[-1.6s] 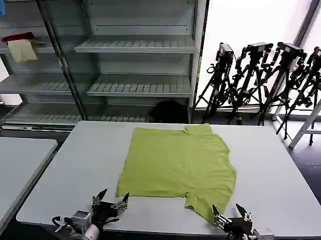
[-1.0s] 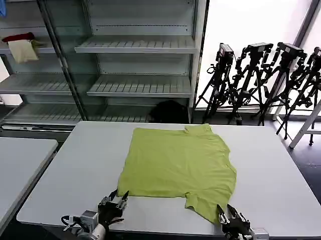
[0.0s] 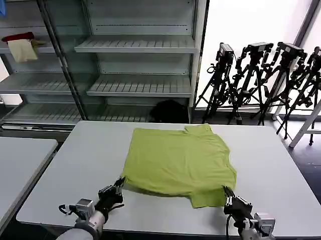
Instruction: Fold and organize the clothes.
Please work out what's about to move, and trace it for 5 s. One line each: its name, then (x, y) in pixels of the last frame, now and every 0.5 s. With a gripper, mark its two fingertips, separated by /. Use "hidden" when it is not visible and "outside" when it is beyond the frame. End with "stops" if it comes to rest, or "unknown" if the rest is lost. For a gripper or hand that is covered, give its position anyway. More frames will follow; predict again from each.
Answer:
green T-shirt: (181, 163) (180, 159) (180, 155) (179, 152) (179, 152) (179, 152) (179, 153) (179, 153) (176, 156) (168, 163) (165, 168)
robot's left gripper: (125, 173)/(125, 173) (127, 164)/(127, 164) (128, 159)/(128, 159) (117, 157)/(134, 158) (116, 161)/(132, 162) (118, 164)/(135, 165) (126, 167)/(128, 168) (129, 170)/(129, 170) (123, 171)/(123, 171) (102, 179)/(102, 179) (88, 185)/(108, 187)
robot's right gripper: (223, 176)/(223, 176) (223, 160)/(223, 160) (219, 152)/(219, 152) (215, 149)/(233, 148) (222, 159)/(240, 158) (224, 167)/(240, 167) (232, 170)/(232, 170) (232, 170)/(232, 170) (230, 174)/(230, 174) (222, 187)/(222, 187) (208, 195)/(228, 193)

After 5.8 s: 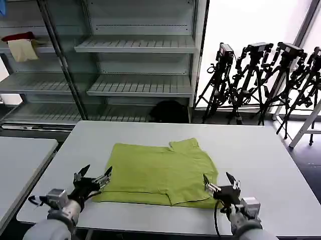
green T-shirt: (160, 175) (159, 175) (159, 175) (159, 175) (159, 175) (158, 174) (158, 173) (157, 173) (155, 177) (154, 183) (154, 185)
robot's left gripper: (94, 158)/(113, 159) (105, 140)/(121, 141) (111, 141)/(126, 144) (109, 142)/(124, 144) (112, 143)/(123, 145) (118, 146)/(119, 146) (119, 145)/(119, 145) (116, 140)/(116, 140) (110, 151)/(110, 151) (108, 164)/(108, 164) (108, 170)/(110, 171)
robot's right gripper: (201, 159)/(219, 157) (194, 138)/(210, 137) (194, 136)/(209, 134) (193, 137)/(208, 136) (192, 141)/(206, 139) (196, 141)/(196, 141) (195, 138)/(195, 138) (197, 139)/(197, 139) (198, 155)/(198, 155) (201, 166)/(201, 166) (195, 174)/(212, 170)

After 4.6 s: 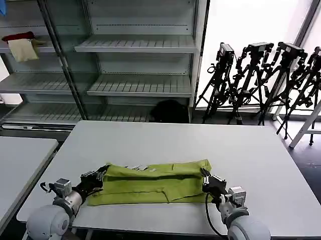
green T-shirt: (154, 184) (154, 185) (155, 185) (155, 185) (156, 185) (154, 184) (149, 182) (120, 175) (125, 176) (131, 178) (133, 179)
robot's left gripper: (109, 166)/(109, 166) (105, 169)/(112, 171) (93, 166)/(111, 169) (89, 177)/(108, 176) (95, 184)/(108, 182) (105, 184)/(105, 184) (97, 173)/(97, 173) (64, 149)/(64, 149) (109, 151)/(109, 151) (145, 163)/(145, 163) (147, 169)/(164, 177)
robot's right gripper: (203, 166)/(203, 166) (195, 175)/(213, 171) (204, 170)/(222, 166) (220, 140)/(239, 141) (227, 132)/(246, 135) (231, 130)/(250, 133) (234, 130)/(253, 133) (232, 133)/(251, 136) (235, 139)/(253, 142) (235, 141)/(253, 145) (234, 142)/(252, 145)

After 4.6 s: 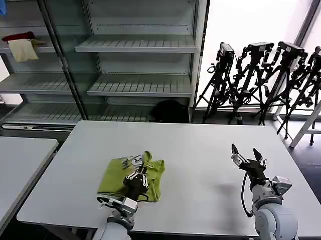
green T-shirt: (132, 178) (133, 180) (134, 181) (133, 180) (135, 181) (135, 181) (135, 181) (136, 181) (135, 180) (116, 177) (68, 165)
robot's left gripper: (147, 165)/(147, 165) (150, 170)/(167, 178) (156, 173)/(173, 179) (145, 168)/(163, 173) (105, 161)/(124, 165) (108, 166)/(125, 170) (106, 170)/(118, 172) (114, 174)/(114, 174) (116, 173)/(116, 173) (96, 170)/(96, 170) (39, 147)/(39, 147)

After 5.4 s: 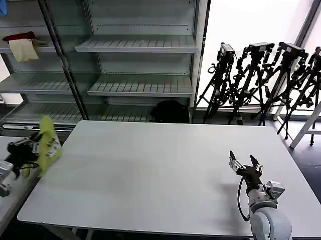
green T-shirt: (44, 149) (81, 155) (118, 161) (130, 165) (137, 168) (137, 168) (137, 167) (147, 167) (162, 166) (166, 167) (166, 167)
robot's left gripper: (44, 133)/(44, 133) (113, 156)/(113, 156) (142, 152)/(143, 153) (157, 152)/(173, 162) (140, 139)/(157, 149) (92, 136)/(111, 141) (84, 145)/(103, 148) (83, 152)/(102, 154) (89, 153)/(107, 156) (90, 149)/(108, 152) (85, 144)/(102, 144)
robot's right gripper: (232, 148)/(250, 152) (240, 152)/(257, 156) (235, 152)/(253, 155) (220, 151)/(238, 153) (187, 157)/(203, 159) (165, 167)/(168, 168) (162, 169)/(162, 169) (169, 161)/(169, 161) (182, 157)/(196, 161) (196, 157)/(211, 161) (240, 147)/(259, 147)

